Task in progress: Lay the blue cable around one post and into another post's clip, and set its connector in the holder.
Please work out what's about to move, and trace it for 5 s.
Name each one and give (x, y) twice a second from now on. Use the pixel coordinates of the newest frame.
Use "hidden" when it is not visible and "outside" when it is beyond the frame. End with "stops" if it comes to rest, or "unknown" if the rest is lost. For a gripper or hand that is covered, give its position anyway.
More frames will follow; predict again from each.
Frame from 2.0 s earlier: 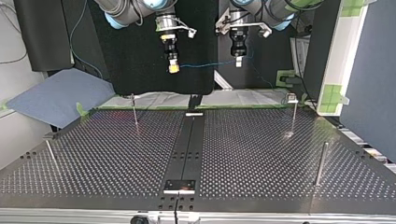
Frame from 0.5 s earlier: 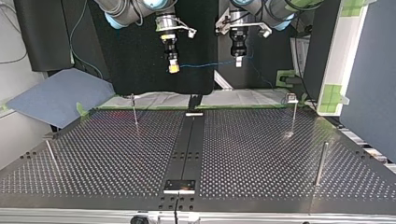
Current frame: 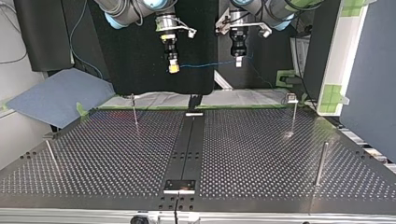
blue cable: (231, 61) (231, 61) (231, 61) (231, 61) (231, 61) (231, 61) (232, 60) (233, 59) (232, 63) (232, 73) (235, 82)
robot's left gripper: (238, 65) (238, 65) (238, 65) (238, 65) (238, 65) (238, 65) (240, 65) (241, 64) (239, 69) (239, 82) (249, 89)
robot's right gripper: (174, 68) (174, 68) (174, 68) (174, 68) (174, 68) (176, 63) (176, 63) (176, 63) (175, 61) (172, 70) (168, 86)

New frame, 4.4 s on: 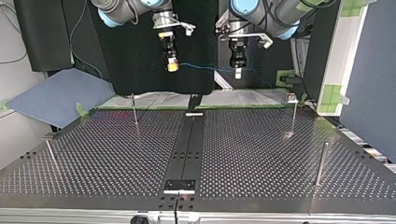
blue cable: (231, 71) (234, 79) (239, 88) (250, 95) (269, 108) (284, 122) (292, 134) (300, 145) (306, 155) (297, 156) (290, 157)
robot's left gripper: (238, 78) (246, 88) (260, 94) (275, 100) (306, 117) (334, 134) (366, 156) (382, 178) (380, 176) (360, 179) (353, 176)
robot's right gripper: (173, 66) (170, 82) (166, 96) (179, 102) (190, 111) (203, 119) (206, 128) (214, 135) (214, 146) (211, 150) (203, 153)

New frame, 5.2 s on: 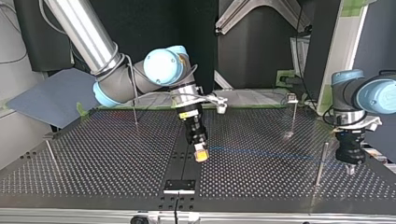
blue cable: (288, 155) (284, 154) (276, 153) (267, 153) (258, 152) (249, 146) (242, 138) (238, 130) (236, 123) (234, 116) (233, 119)
robot's left gripper: (352, 172) (348, 163) (335, 159) (333, 159) (330, 158) stops
robot's right gripper: (202, 152) (197, 146) (186, 136) (173, 129) (157, 121) (144, 111) (131, 100) (123, 84) (119, 65) (110, 61) (97, 72)

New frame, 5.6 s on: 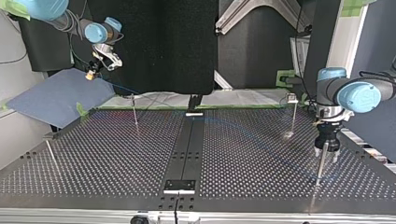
blue cable: (231, 123) (235, 118) (238, 116) (241, 119) (246, 119) (250, 119) (252, 118) (251, 118) (249, 118) stops
robot's left gripper: (327, 157) (325, 157) (322, 156) (318, 156) (310, 148) (294, 136) (294, 121) (319, 132) (351, 144) (356, 152) (339, 139)
robot's right gripper: (92, 75) (102, 79) (107, 81) (112, 83) (119, 84) (126, 84) (131, 83) (127, 84) (119, 83) stops

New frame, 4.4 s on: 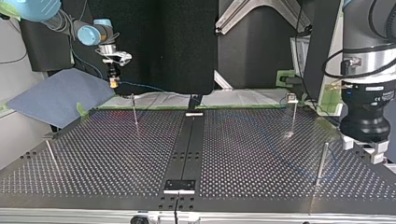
robot's left gripper: (362, 153) (340, 142) (330, 130) (337, 123) (342, 122) (342, 121) (342, 121) (330, 118) (284, 107) (252, 90) (233, 75)

